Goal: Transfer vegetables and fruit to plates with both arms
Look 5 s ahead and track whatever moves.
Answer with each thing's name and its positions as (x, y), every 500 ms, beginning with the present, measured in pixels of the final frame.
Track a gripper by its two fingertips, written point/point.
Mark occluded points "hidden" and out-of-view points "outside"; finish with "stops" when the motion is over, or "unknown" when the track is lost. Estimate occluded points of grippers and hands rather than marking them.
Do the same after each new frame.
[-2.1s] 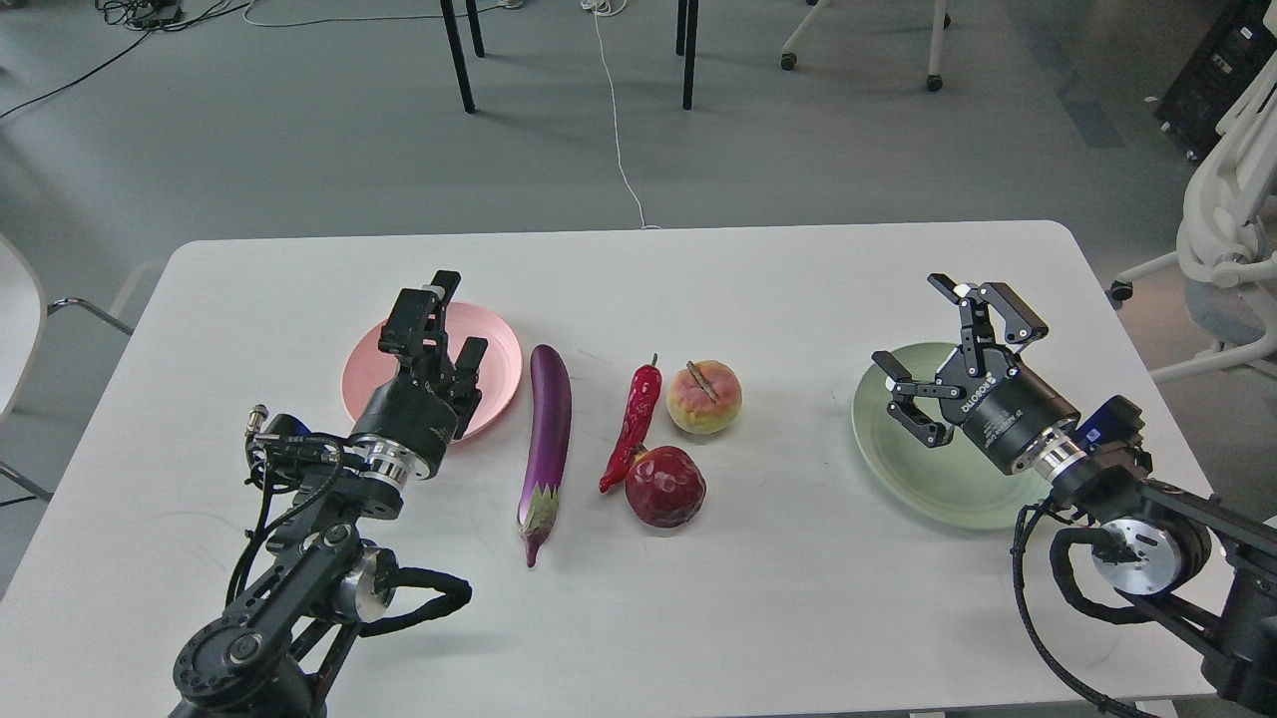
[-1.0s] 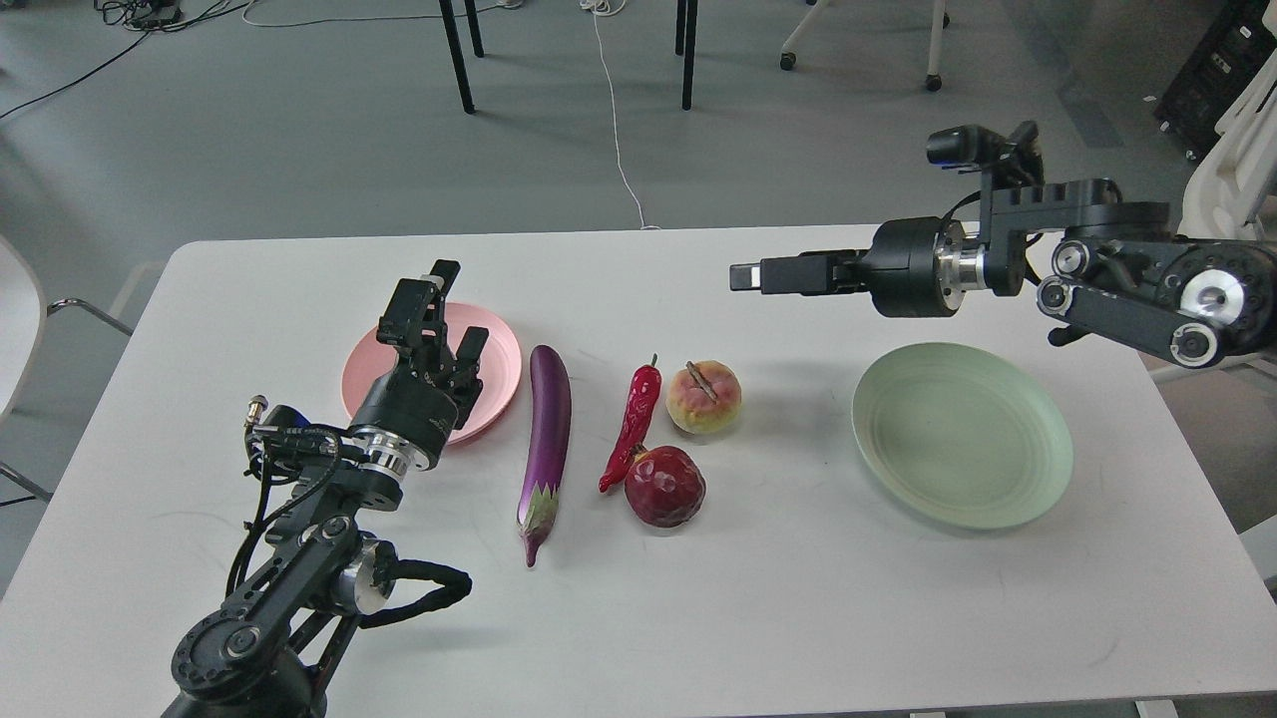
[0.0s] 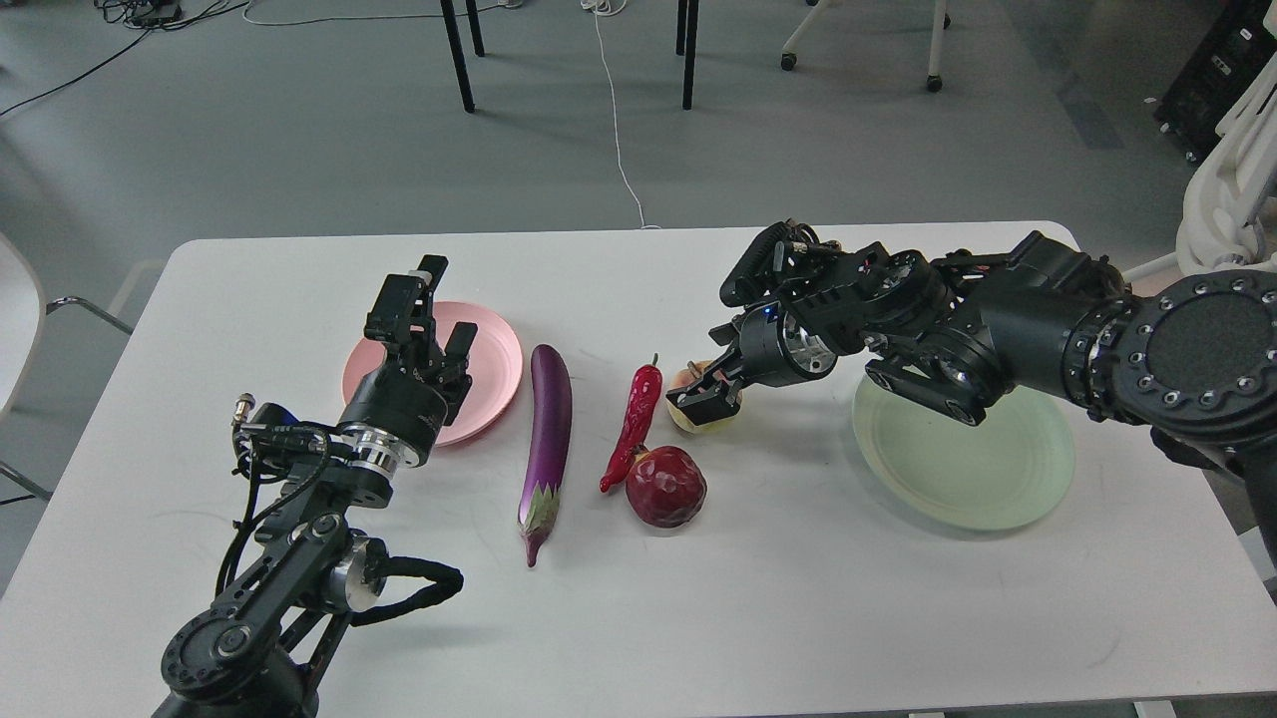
yellow-pink peach: (704, 397) (704, 397) (722, 386) (823, 343) (957, 368) (959, 369) (961, 370) (962, 371) hidden hidden hidden
dark red pomegranate: (664, 487) (664, 487) (664, 487) (664, 487) (664, 487) (664, 487) (664, 487) (664, 487) (664, 487) (665, 487) (698, 462)
robot's right gripper: (676, 402)/(716, 346) (674, 414)/(713, 361) (684, 411)/(705, 380) (829, 347)/(852, 315) (932, 378)/(960, 344) (930, 391)/(975, 337) (790, 371)/(831, 314) (668, 461)/(700, 395) (653, 492)/(682, 425) (644, 509)/(671, 447) (657, 484)/(673, 443)

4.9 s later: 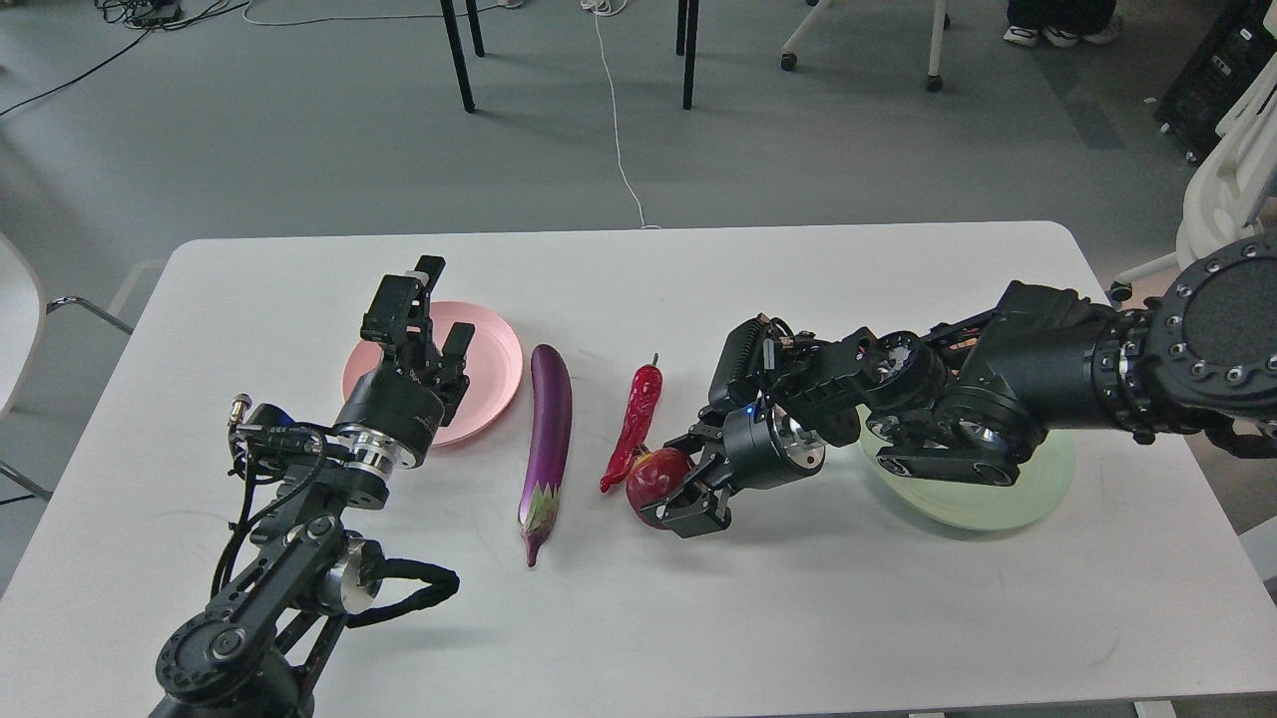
dark red pomegranate: (666, 489) (840, 343) (939, 419) (938, 445) stops
red chili pepper: (635, 425) (635, 425) (635, 425) (635, 425) (635, 425) (635, 425) (635, 425) (635, 425) (634, 425) (633, 427) (662, 376)
robot's left gripper: (442, 261)/(475, 322) (446, 262)/(479, 323) (453, 264)/(485, 325) (443, 263)/(474, 324) (486, 207)/(492, 257) (724, 386)/(675, 345) (687, 417)/(638, 366) (676, 426)/(628, 374) (673, 431)/(626, 382) (661, 430)/(649, 417) (686, 374)/(678, 368)
robot's right gripper: (650, 504)/(666, 463) (821, 364)/(841, 323) (922, 443)/(948, 390) (904, 442)/(941, 381) (893, 180)/(914, 230) (1025, 160)/(968, 241) (1094, 206)/(1023, 279) (1094, 216)/(1024, 289) (1094, 227)/(1025, 299) stops

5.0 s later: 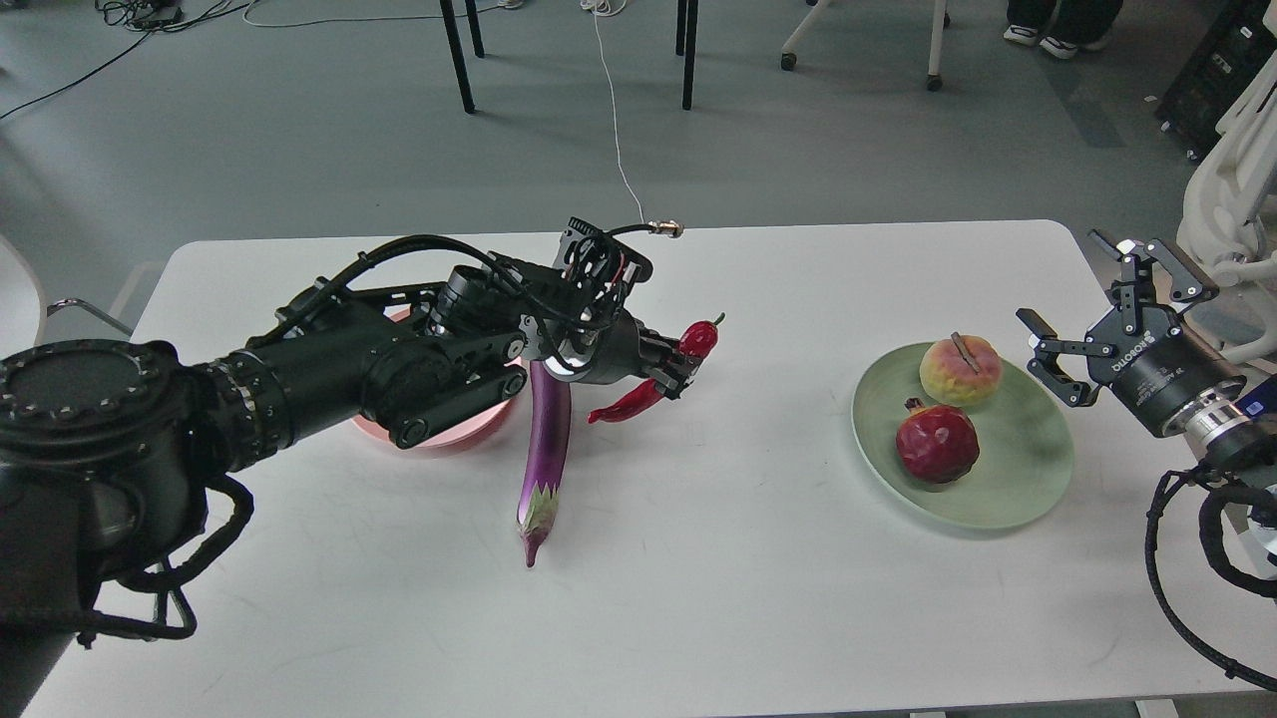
red chili pepper: (663, 375) (431, 331) (401, 354) (419, 369) stops
purple eggplant: (545, 451) (545, 451) (545, 451) (545, 451) (545, 451) (545, 451) (545, 451) (548, 436) (481, 332) (447, 361) (448, 374)
robot's left gripper: (686, 370)/(678, 364) (456, 321)/(444, 317) (445, 343)/(386, 328) (532, 327)/(473, 306) (582, 414)/(514, 411) (586, 439)/(518, 439) (585, 456)/(532, 456) (558, 452)/(549, 451) (501, 340)/(491, 336) (466, 387)/(426, 370) (483, 385)/(419, 360)
robot's right gripper: (1095, 234)/(1026, 306) (1091, 242)/(1024, 313) (1086, 245)/(1019, 316) (1081, 246)/(1015, 318) (1076, 249)/(1010, 320) (1077, 254)/(1011, 324) stops

